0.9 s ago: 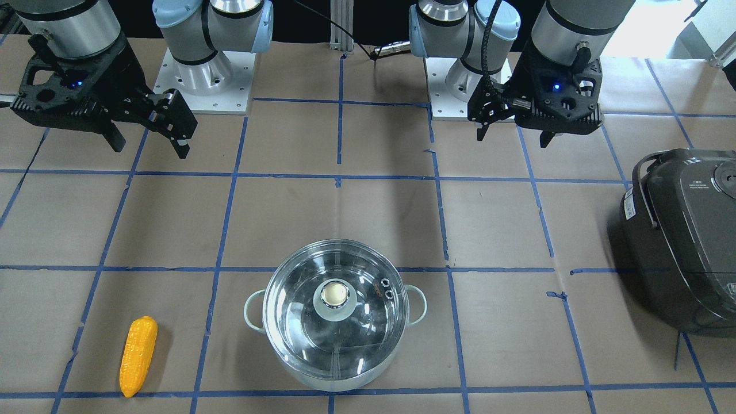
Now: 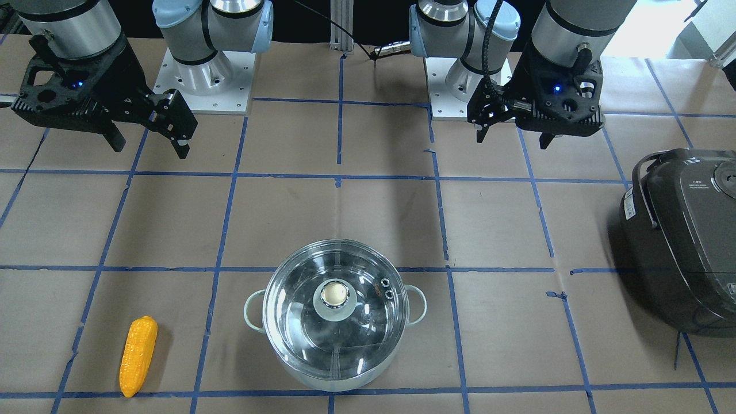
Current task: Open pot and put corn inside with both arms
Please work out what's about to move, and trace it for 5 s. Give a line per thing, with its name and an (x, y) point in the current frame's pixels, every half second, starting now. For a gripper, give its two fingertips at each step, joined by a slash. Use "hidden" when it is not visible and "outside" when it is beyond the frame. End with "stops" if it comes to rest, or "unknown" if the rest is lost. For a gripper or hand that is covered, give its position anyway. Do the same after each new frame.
glass pot lid: (335, 306) (335, 306) (335, 306) (336, 305) (354, 301) (372, 296) (420, 302) (498, 321) (535, 331) (523, 330) (521, 330)
yellow corn cob: (138, 355) (138, 355) (138, 355) (137, 354) (126, 346) (116, 337) (142, 332) (206, 330) (273, 331) (341, 335) (329, 332)
robot's left gripper: (537, 147)/(480, 141) (476, 200)/(420, 197) (396, 272)/(340, 272) (367, 298)/(312, 300) (349, 301)/(310, 303) (348, 290)/(317, 290) (473, 293)/(441, 289) (562, 312)/(534, 307) (549, 330)/(525, 326) (539, 326)/(512, 323) (552, 318)/(507, 313)
robot's right gripper: (185, 156)/(126, 150) (186, 194)/(130, 189) (167, 314)/(115, 314) (162, 354)/(119, 356) (144, 354)/(139, 354) (133, 347)/(132, 347) (128, 332)/(128, 332) (175, 335)/(175, 335) (301, 334)/(301, 334) (342, 330)/(342, 330) (329, 315)/(329, 315)

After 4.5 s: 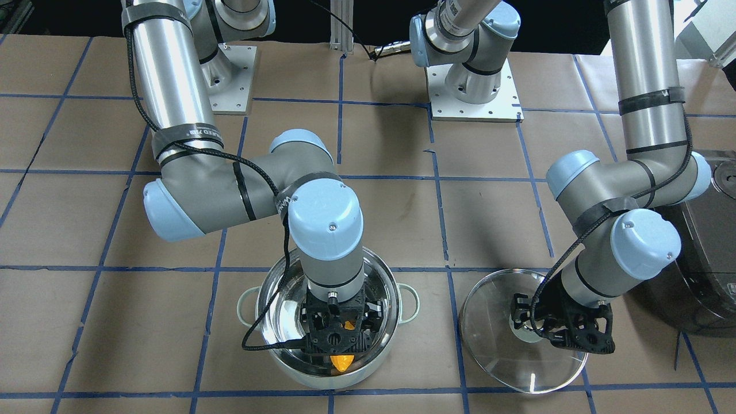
yellow corn cob: (342, 335) (329, 332) (317, 330) (305, 328) (300, 327) stops
robot's left gripper: (539, 326)/(512, 323) (552, 319)/(507, 313) (547, 244)/(495, 238) (544, 171)/(486, 164) (545, 147)/(487, 140) (543, 140)/(485, 133) stops
robot's right gripper: (343, 330)/(343, 330) (329, 315)/(329, 315) (334, 314)/(321, 314) (339, 302)/(290, 302) (271, 253)/(213, 248) (239, 203)/(182, 197) (240, 197)/(182, 191) stops

